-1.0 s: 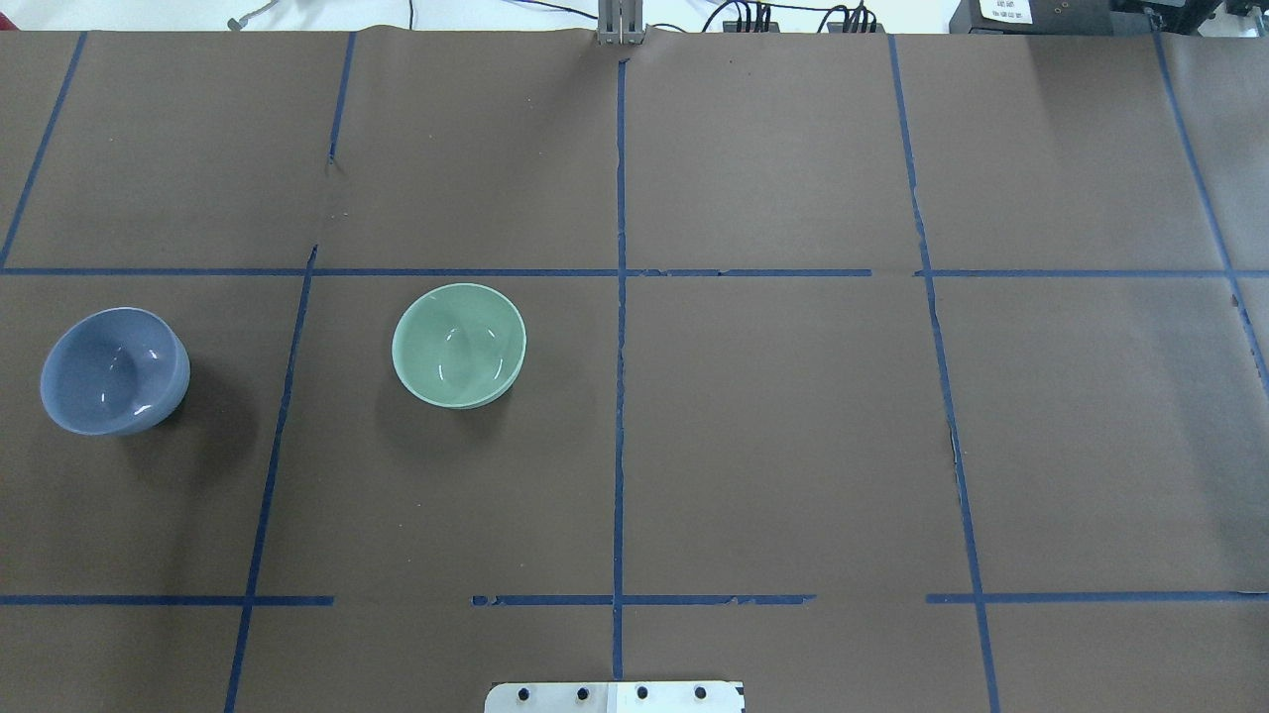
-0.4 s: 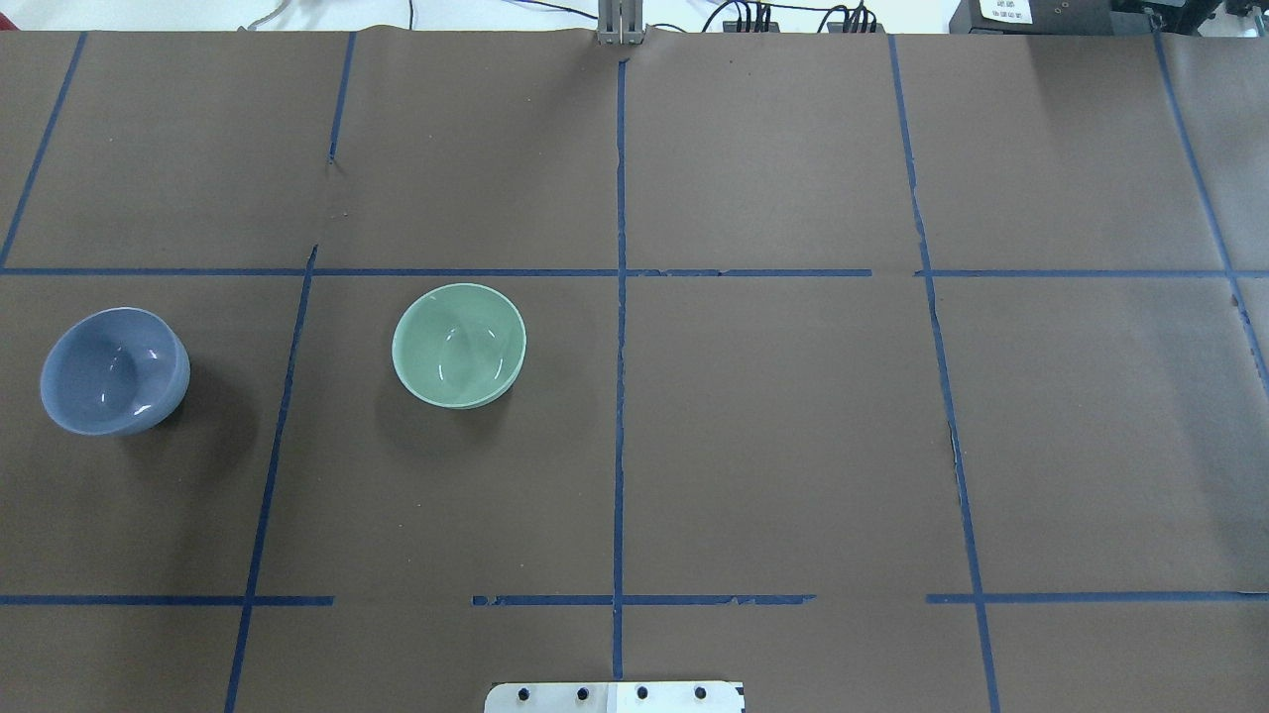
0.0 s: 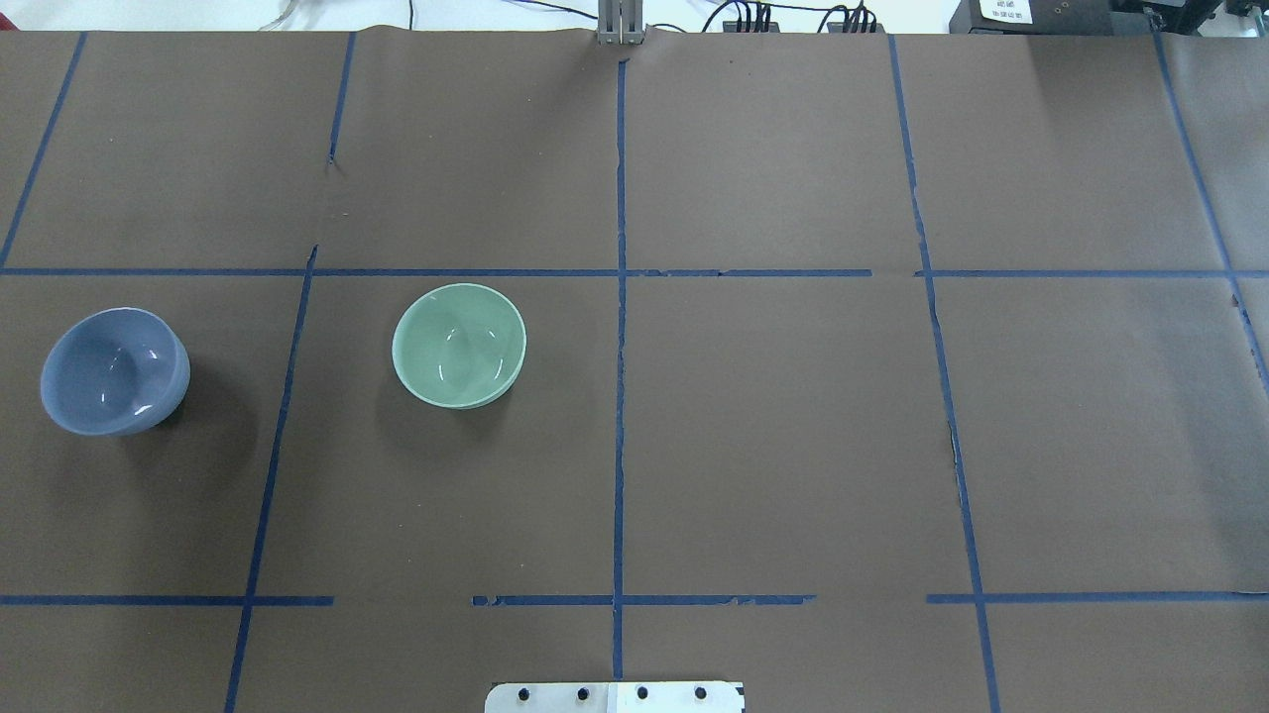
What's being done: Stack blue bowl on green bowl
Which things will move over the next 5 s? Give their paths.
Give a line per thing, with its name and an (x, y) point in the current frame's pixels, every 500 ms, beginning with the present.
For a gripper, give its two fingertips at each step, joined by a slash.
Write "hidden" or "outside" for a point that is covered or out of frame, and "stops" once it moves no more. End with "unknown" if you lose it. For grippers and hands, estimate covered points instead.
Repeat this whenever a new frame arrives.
blue bowl: (115, 372) (115, 372) (115, 372) (118, 372) (119, 372) (108, 358) (86, 328) (65, 299) (77, 171) (239, 185) (379, 267)
robot's left gripper: outside outside/(4, 313) outside/(72, 349) (55, 379)/(119, 379) (75, 382)/(107, 384) (77, 381)/(100, 384) (65, 366)/(68, 366) (12, 308)/(16, 308) outside (175, 220)/(179, 218) (338, 308)/(341, 307)

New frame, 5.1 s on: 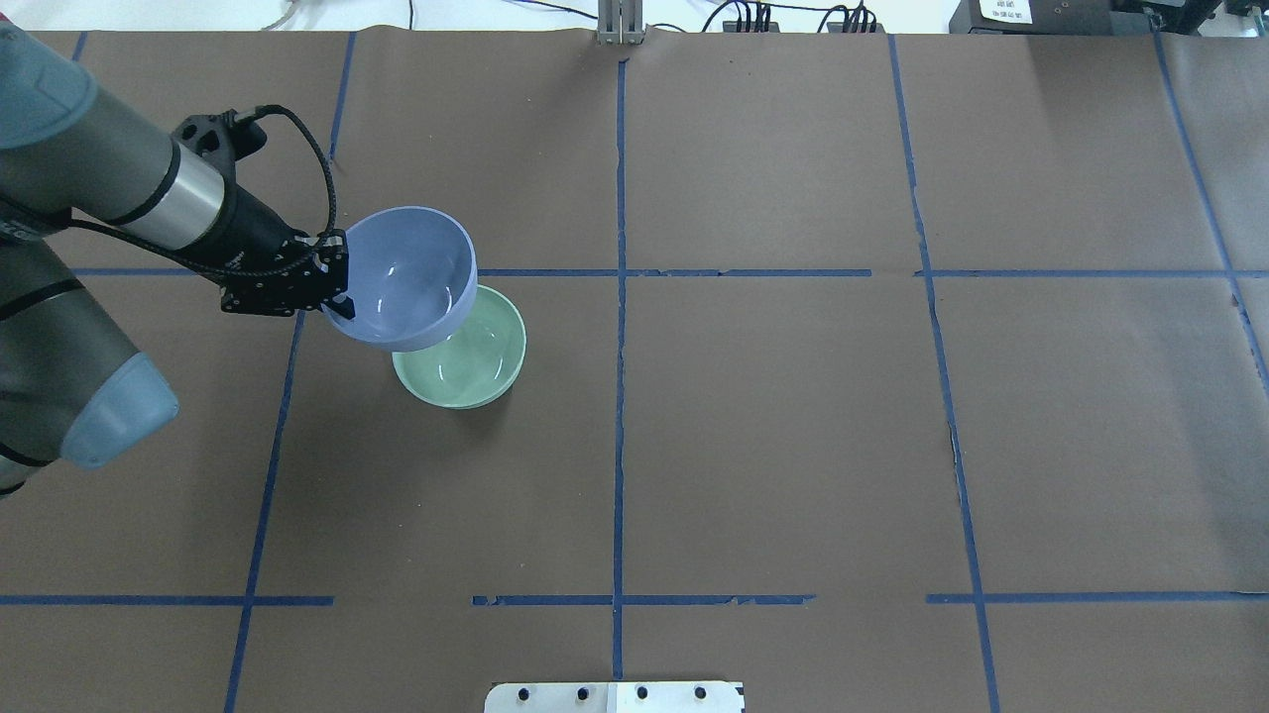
blue bowl: (400, 279) (437, 313) (450, 329) (454, 337) stops
robot's left gripper: (349, 314)/(353, 313) (383, 342)/(387, 340) (395, 356)/(399, 355) (374, 360)/(418, 346) (331, 318)/(402, 293) (175, 185)/(250, 187) outside/(60, 199) outside outside outside outside

